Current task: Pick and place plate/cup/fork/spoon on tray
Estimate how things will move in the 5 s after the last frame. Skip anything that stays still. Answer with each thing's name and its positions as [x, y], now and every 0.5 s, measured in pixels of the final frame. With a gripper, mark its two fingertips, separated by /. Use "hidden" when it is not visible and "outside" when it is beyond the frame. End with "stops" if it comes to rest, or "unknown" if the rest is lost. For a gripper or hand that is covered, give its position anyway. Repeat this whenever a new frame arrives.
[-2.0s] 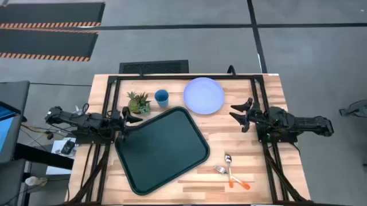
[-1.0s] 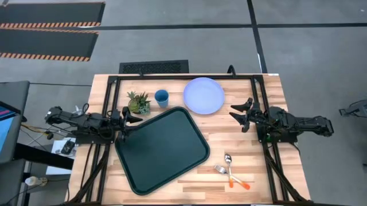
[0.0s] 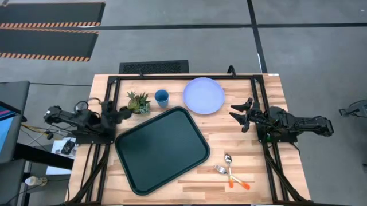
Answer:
blue cup: [162, 98] [162, 98] [162, 98] [162, 98] [162, 98] [162, 97] [163, 96] [175, 116] [172, 115] [174, 114] [175, 113]
robot's left gripper: [134, 108]/[130, 110] [150, 93]/[153, 96] [163, 87]/[170, 91] [158, 86]/[164, 91] [157, 87]/[162, 94] [158, 91]/[159, 93] [161, 90]/[161, 90] [172, 108]/[172, 108] [168, 109]/[168, 109] [170, 107]/[170, 107] [170, 105]/[170, 105]

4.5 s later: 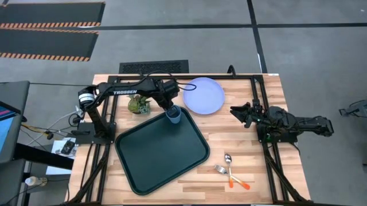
lavender plate: [204, 96] [204, 96] [204, 96] [204, 96] [204, 96] [204, 96] [204, 93] [206, 89] [202, 88] [198, 88] [193, 109]
dark green tray: [162, 151] [162, 151] [162, 151] [162, 151] [162, 151] [162, 151] [161, 153] [159, 157] stops
robot's left gripper: [170, 107]/[170, 107] [170, 105]/[170, 105] [170, 104]/[171, 106] [170, 105]/[175, 110] [171, 98]/[176, 103] [172, 94]/[176, 98] [171, 93]/[176, 97] [171, 91]/[176, 95] [173, 83]/[179, 85] [178, 84]/[179, 85] [178, 93]/[178, 94]
robot's right gripper: [230, 111]/[231, 107] [230, 111]/[231, 107] [230, 111]/[230, 108] [230, 105]/[232, 103] [227, 96]/[232, 95] [222, 101]/[230, 101] [219, 105]/[222, 105] [224, 93]/[224, 93] [222, 84]/[222, 84] [218, 86]/[219, 86] [220, 88]/[222, 87]

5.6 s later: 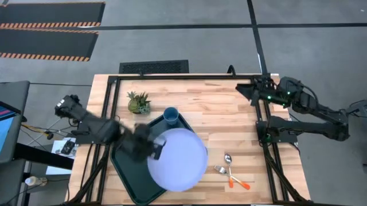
lavender plate: [177, 160] [174, 162] [178, 153] stops
robot's left gripper: [156, 149]/[156, 149] [153, 159]/[154, 159] [159, 152]/[159, 152] [161, 146]/[161, 146] [161, 146]/[161, 146] [160, 146]/[162, 146] [160, 145]/[163, 145] [159, 144]/[164, 145] [157, 146]/[165, 147] [155, 145]/[164, 146] [155, 142]/[164, 143]
robot's right gripper: [234, 87]/[236, 85] [231, 89]/[233, 87] [231, 89]/[233, 87] [231, 90]/[233, 88] [231, 92]/[234, 89] [231, 92]/[234, 89] [231, 92]/[234, 89] [231, 92]/[234, 89] [231, 92]/[234, 89] [231, 92]/[234, 90] [234, 133]/[237, 130]

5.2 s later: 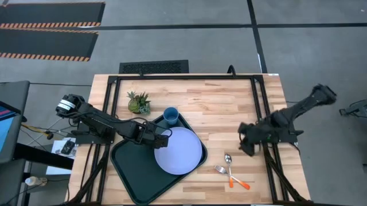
orange-handled fork: [232, 177] [232, 177] [228, 183] [225, 186] [225, 186] [225, 186] [224, 186] hidden [204, 154] [196, 151] [189, 147]
robot's left gripper: [154, 141]/[164, 142] [155, 141]/[164, 143] [155, 141]/[164, 144] [157, 140]/[166, 143] [158, 140]/[166, 144] [158, 140]/[167, 144] [159, 140]/[167, 144] [166, 138]/[172, 144] [180, 124]/[179, 135] [177, 120]/[173, 136] [179, 122]/[175, 137]
robot's right gripper: [239, 150]/[241, 145] [244, 177]/[245, 171] [238, 183]/[240, 177] [229, 191]/[230, 184] [223, 187]/[225, 181] [221, 185]/[224, 180] [222, 180]/[222, 180] [224, 177]/[224, 177] [205, 153]/[205, 153] [191, 150]/[191, 150] [184, 146]/[184, 146]

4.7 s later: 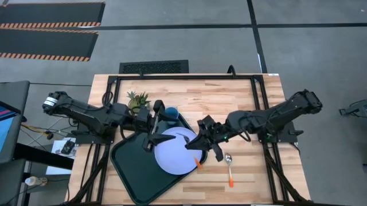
orange-handled fork: [191, 149] [188, 146] [187, 144] [183, 145] [183, 145] [165, 152] [153, 167] [152, 170] [151, 174] stops
robot's left gripper: [180, 121]/[176, 137] [179, 121]/[175, 136] [178, 124]/[177, 130] [179, 128]/[179, 128] [178, 122]/[178, 122] [160, 127]/[160, 127] [147, 147]/[147, 147] [147, 151]/[147, 151] [145, 155]/[145, 155] [144, 156]/[144, 156] [142, 157]/[144, 158]
robot's right gripper: [187, 149]/[187, 149] [184, 145]/[184, 145] [182, 142]/[182, 142] [180, 143]/[180, 143] [181, 141]/[180, 138] [191, 144]/[191, 137] [193, 147]/[192, 139] stops

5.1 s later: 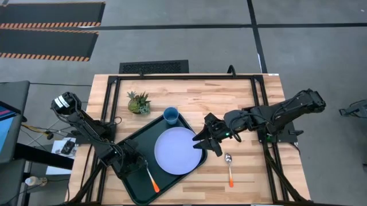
orange-handled spoon: [229, 169] [229, 169] [229, 169] [229, 169] [229, 169] [229, 169] [222, 165] [211, 158] [194, 156] [186, 152] [184, 147]
robot's left gripper: [141, 157]/[144, 158] [138, 159]/[142, 161] [133, 161]/[137, 163] [134, 164]/[138, 166] [140, 152]/[143, 154] [140, 150]/[144, 152] [142, 147]/[145, 149] [152, 126]/[153, 130] [169, 121]/[167, 126] [173, 129]/[171, 134] [175, 128]/[173, 133]
robot's right gripper: [193, 147]/[193, 140] [196, 148]/[196, 141] [196, 148]/[197, 141] [220, 153]/[227, 149] [226, 170]/[234, 166] [226, 169]/[234, 166] [228, 168]/[229, 168] [212, 156]/[212, 156] [190, 155]/[190, 155] [182, 150]/[182, 150] [181, 145]/[181, 145]

